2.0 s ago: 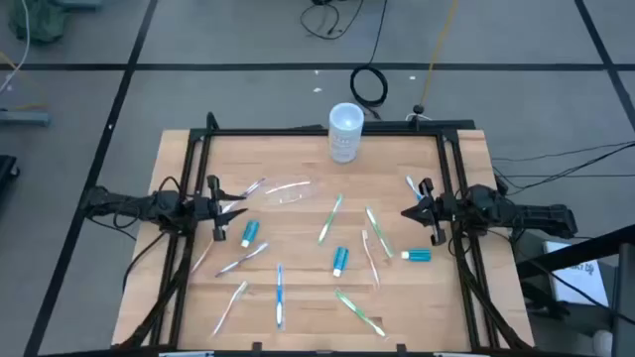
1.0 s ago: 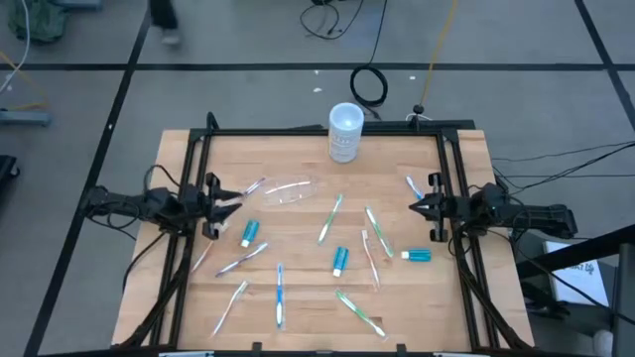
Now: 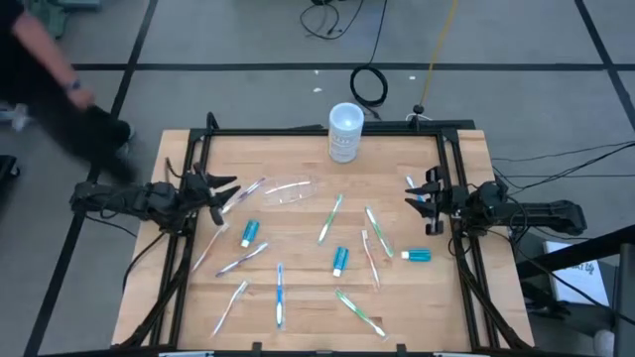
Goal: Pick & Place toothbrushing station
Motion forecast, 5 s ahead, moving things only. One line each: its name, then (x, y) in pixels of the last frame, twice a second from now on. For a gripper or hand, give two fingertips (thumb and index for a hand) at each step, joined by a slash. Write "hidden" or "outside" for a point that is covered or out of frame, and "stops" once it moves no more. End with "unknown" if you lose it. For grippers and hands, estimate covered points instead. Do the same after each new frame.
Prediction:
purple and white toothbrush: (242, 195) (242, 195) (242, 195) (242, 195) (242, 194) (244, 182) (246, 165) (248, 175) (250, 184) (251, 193) (253, 195)
human hand: (92, 99)/(85, 109) (54, 200)/(43, 217) outside outside outside outside outside outside outside outside outside
robot's left gripper: (238, 179)/(242, 187) (235, 200)/(240, 208) (226, 201)/(233, 206) (224, 204)/(231, 209) (229, 206)/(231, 208) (231, 196)/(233, 198) (237, 175)/(239, 177) (243, 207)/(245, 209) (233, 201)/(236, 203) stops

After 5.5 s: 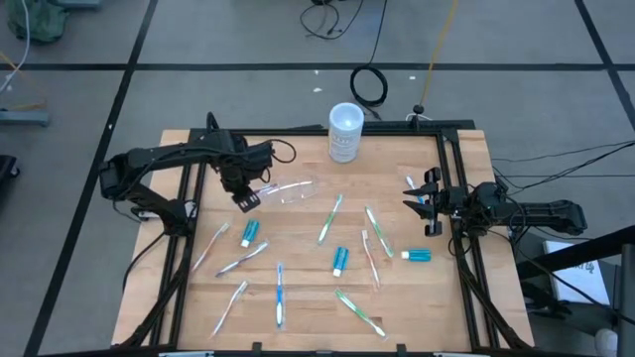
robot's left gripper: (235, 196)/(240, 202) (237, 163)/(241, 172) (230, 188)/(233, 194) (230, 217)/(233, 223) (245, 203)/(249, 208) (259, 190)/(263, 195) (262, 188)/(264, 194) (266, 185)/(268, 192) (275, 176)/(277, 184) stops
robot's right gripper: (400, 205)/(400, 198) (400, 205)/(400, 198) (399, 206)/(399, 198) (399, 206)/(399, 199) (399, 206)/(399, 199) (399, 206)/(399, 199) (405, 202)/(404, 194) (406, 202)/(405, 194) (370, 220)/(369, 213) (388, 254)/(388, 247) (405, 259)/(406, 247)

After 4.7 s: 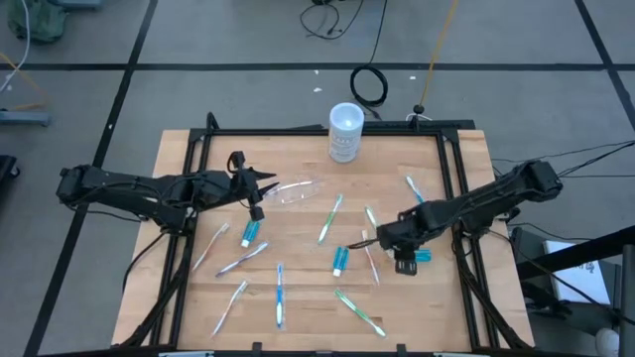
teal toothpaste tube: (416, 255) (416, 255) (409, 252) (385, 243) (336, 209) (308, 189) (292, 184) stops
robot's left gripper: (277, 175)/(279, 182) (278, 181)/(280, 189) (279, 181)/(281, 188) (280, 179)/(282, 186) (281, 178)/(283, 185) (267, 157)/(271, 164) stops
robot's right gripper: (400, 259)/(400, 248) (405, 261)/(405, 248) (406, 257)/(405, 251) (372, 250)/(371, 245) (330, 206)/(331, 198) (291, 185)/(293, 179) (282, 182)/(284, 176) (282, 181)/(284, 175) (284, 174)/(289, 165) (284, 172)/(288, 162) (301, 191)/(305, 180)

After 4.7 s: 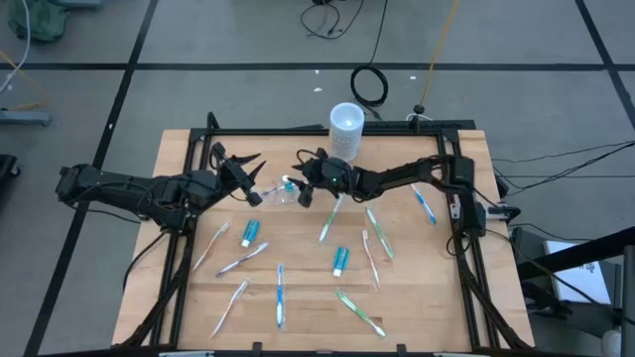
green and white toothbrush: (330, 219) (330, 219) (330, 219) (330, 219) (331, 218) (341, 215) (344, 214) (342, 211) (333, 196) (324, 171) (310, 161)
robot's right gripper: (288, 179)/(292, 169) (310, 199)/(314, 189) (334, 207)/(342, 200) (335, 205)/(343, 200) (334, 203)/(341, 200) (337, 202)/(339, 201) (332, 202)/(332, 202) (330, 198)/(330, 198) (326, 190)/(326, 190) (321, 159)/(321, 159) (308, 149)/(308, 149)

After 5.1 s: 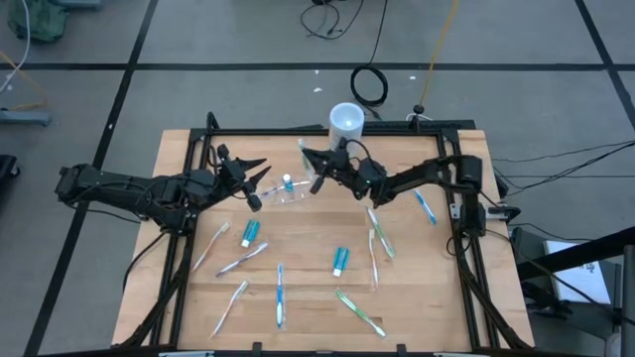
green and white toothbrush: (307, 161) (305, 170) (303, 170) (297, 171) stops
robot's left gripper: (267, 159)/(271, 166) (267, 159)/(271, 166) (267, 160)/(271, 166) (267, 161)/(271, 167) (272, 171)/(276, 177) (275, 182)/(277, 188) stops
robot's right gripper: (303, 150)/(303, 150) (299, 161)/(299, 161) (299, 164)/(300, 162) (302, 161)/(306, 155) (327, 176)/(329, 169) (341, 185)/(343, 178) (344, 186)/(346, 179) (355, 166)/(359, 161) (398, 175)/(404, 171) (413, 186)/(419, 183) (408, 184)/(413, 181)

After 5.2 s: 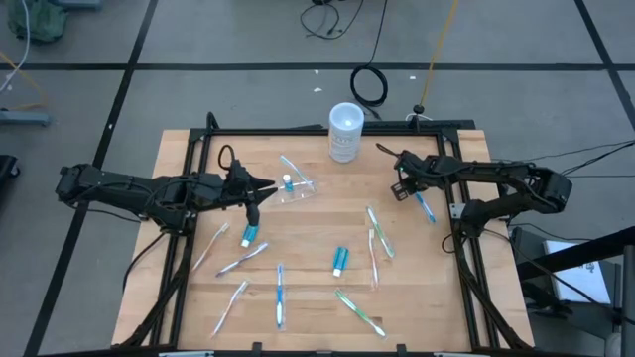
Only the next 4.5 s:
blue and white toothbrush: (421, 199) (417, 197) (374, 179) (356, 180) (336, 180) (315, 179) (306, 174) stops
robot's right gripper: (408, 184)/(412, 182) (400, 186)/(400, 185) (362, 169)/(362, 169) (342, 174)/(342, 173) (329, 179)/(329, 178) (308, 178)/(308, 177) (304, 169)/(304, 168) (306, 167)/(306, 166) (306, 167)/(308, 162) (322, 174)/(324, 168)

